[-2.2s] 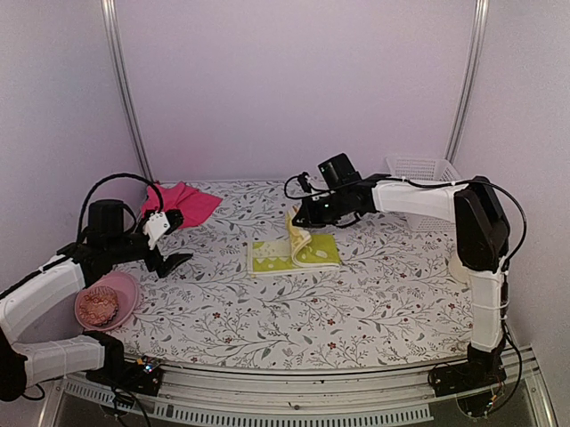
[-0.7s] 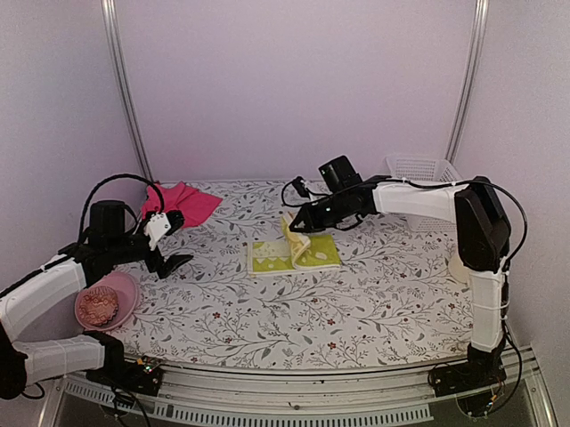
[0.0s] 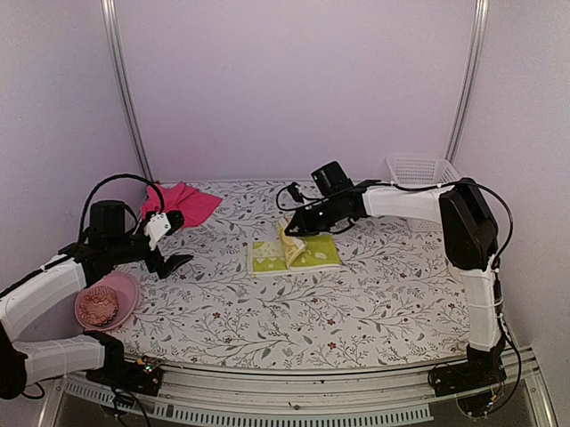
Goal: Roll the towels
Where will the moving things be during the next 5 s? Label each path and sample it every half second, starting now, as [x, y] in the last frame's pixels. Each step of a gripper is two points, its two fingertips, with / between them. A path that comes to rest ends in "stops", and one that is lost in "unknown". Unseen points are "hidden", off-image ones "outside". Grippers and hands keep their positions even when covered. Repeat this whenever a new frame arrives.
robot's left gripper: [176, 224]/[192, 257] [178, 227]/[193, 259] [229, 218]/[236, 240] [274, 248]/[276, 256] [270, 265]/[272, 270] [261, 268]/[263, 271] [260, 236]/[268, 253] [260, 239]/[266, 248] [252, 242]/[259, 251] [249, 240]/[258, 256] [244, 230]/[257, 250]
robot's right gripper: [287, 233]/[287, 233] [269, 239]/[278, 239] [301, 236]/[308, 236] [312, 236]/[317, 237] [314, 243]/[319, 243] [318, 243]/[323, 243] [319, 242]/[324, 243] [305, 227]/[309, 228] [308, 238]/[312, 239] [311, 236]/[315, 237] [310, 234]/[315, 235]

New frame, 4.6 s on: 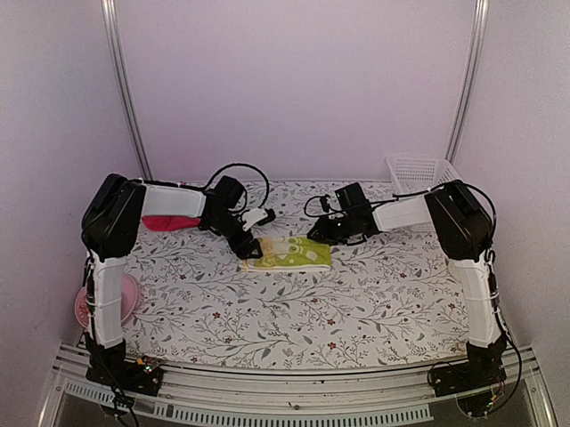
green patterned towel: [287, 254] [285, 254] [285, 254] [285, 254] [285, 254] [285, 254] [285, 254] [285, 254] [287, 253] [316, 240] [321, 238]
robot's left gripper: [248, 239]/[258, 256] [245, 226]/[257, 247] [255, 236]/[259, 246] [250, 252]/[254, 260] [247, 242]/[257, 263] [196, 188]/[211, 210] [167, 220]/[184, 243] [161, 227]/[179, 251] [160, 226]/[179, 251] [161, 224]/[180, 249] [209, 205]/[220, 240]
robot's right gripper: [311, 236]/[315, 237] [310, 232]/[315, 234] [303, 253]/[308, 255] [308, 264]/[312, 266] [307, 253]/[316, 257] [294, 192]/[324, 188] [280, 232]/[304, 215] [257, 232]/[280, 212] [263, 237]/[286, 218] [316, 214]/[343, 207] [329, 194]/[359, 185]

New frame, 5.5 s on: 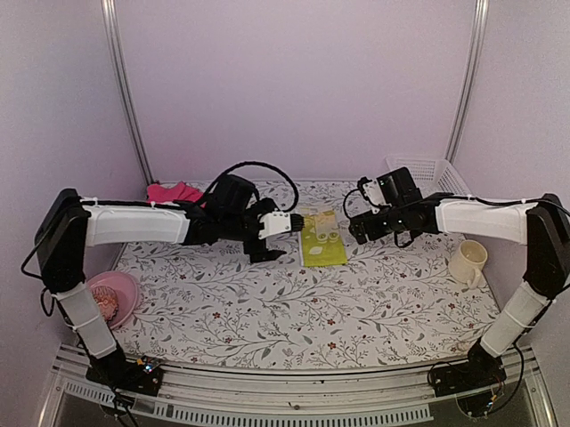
green patterned towel: [321, 238] [321, 238] [321, 238] [306, 250] [291, 263] [285, 269] stops
robot's left gripper: [281, 216]/[284, 253] [297, 251]/[297, 277] [305, 254]/[304, 269] [299, 264]/[299, 264] [259, 283]/[259, 283] [261, 299]/[261, 299] [260, 298]/[260, 302] [262, 278]/[259, 305] [263, 282]/[259, 306] [264, 278]/[262, 296] [263, 288]/[262, 295]
robot's right gripper: [351, 229]/[380, 217] [359, 227]/[389, 216] [363, 227]/[394, 218] [356, 232]/[384, 219] [306, 294]/[320, 261] [291, 317]/[299, 287] [298, 303]/[298, 299] [297, 305]/[298, 304] [298, 295]/[298, 293] [298, 297]/[298, 296] [300, 301]/[301, 299]

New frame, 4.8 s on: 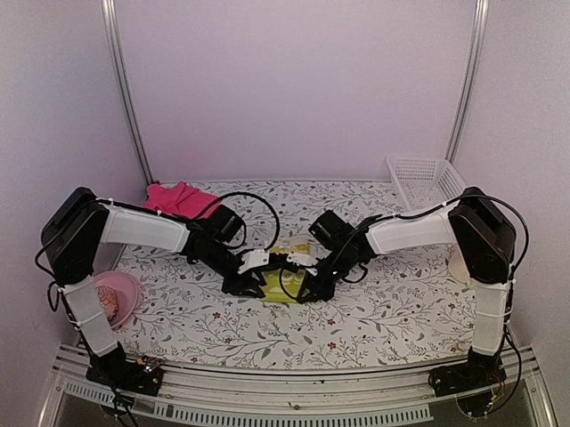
robot's left gripper: [264, 285]/[262, 296] [264, 289]/[264, 289] [262, 290]/[262, 290] [262, 286]/[262, 288] [253, 269]/[254, 291] [252, 287]/[249, 309] [264, 282]/[260, 302] [266, 282]/[264, 290] [265, 284]/[265, 286] [268, 294]/[267, 296] [267, 295]/[267, 296]
robot's right gripper: [299, 300]/[300, 299] [302, 301]/[304, 296] [303, 291]/[305, 288] [307, 286]/[307, 286] [307, 287]/[307, 286] [307, 286]/[307, 286] [307, 286]/[307, 286] [307, 286]/[307, 286] [305, 287]/[308, 285] [319, 288]/[329, 272] [313, 316]/[312, 286]

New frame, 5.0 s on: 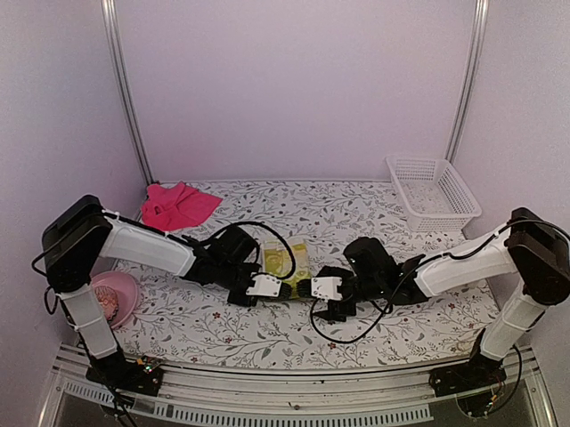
robot's left gripper: [267, 295]/[266, 296] [265, 295]/[265, 296] [262, 295]/[262, 296] [262, 295]/[262, 296] [262, 295]/[262, 296] [257, 293]/[256, 300] [251, 286]/[247, 307] [252, 294]/[247, 311] [260, 290]/[256, 304] [265, 289]/[262, 303] [266, 284]/[263, 297]
robot's right gripper: [312, 315]/[311, 284] [305, 306]/[303, 280] [302, 300]/[301, 279] [303, 300]/[302, 284] [304, 296]/[303, 293] [300, 299]/[300, 298] [302, 295]/[302, 294] [300, 295]/[300, 295] [303, 291]/[304, 291] stops

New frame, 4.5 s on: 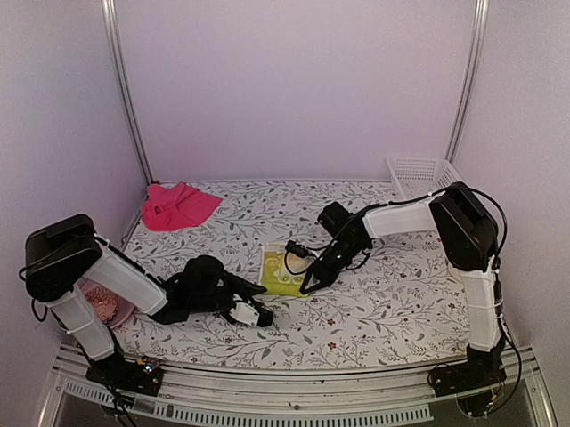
robot's left gripper: [265, 290]/[261, 303] [266, 284]/[263, 296] [265, 285]/[265, 286] [269, 284]/[269, 285] [265, 290]/[265, 290] [266, 294]/[266, 295] [266, 294]/[266, 295] [266, 294]/[266, 295] [266, 294]/[266, 295] [265, 288]/[261, 302] [248, 274]/[244, 297]
robot's right gripper: [304, 291]/[304, 290] [304, 291]/[304, 291] [302, 292]/[305, 289] [317, 288]/[323, 274] [307, 313]/[307, 286] [298, 306]/[298, 282] [297, 307]/[297, 281] [296, 312]/[296, 289] [296, 302]/[297, 286] [295, 295]/[295, 290] [293, 296]/[293, 292]

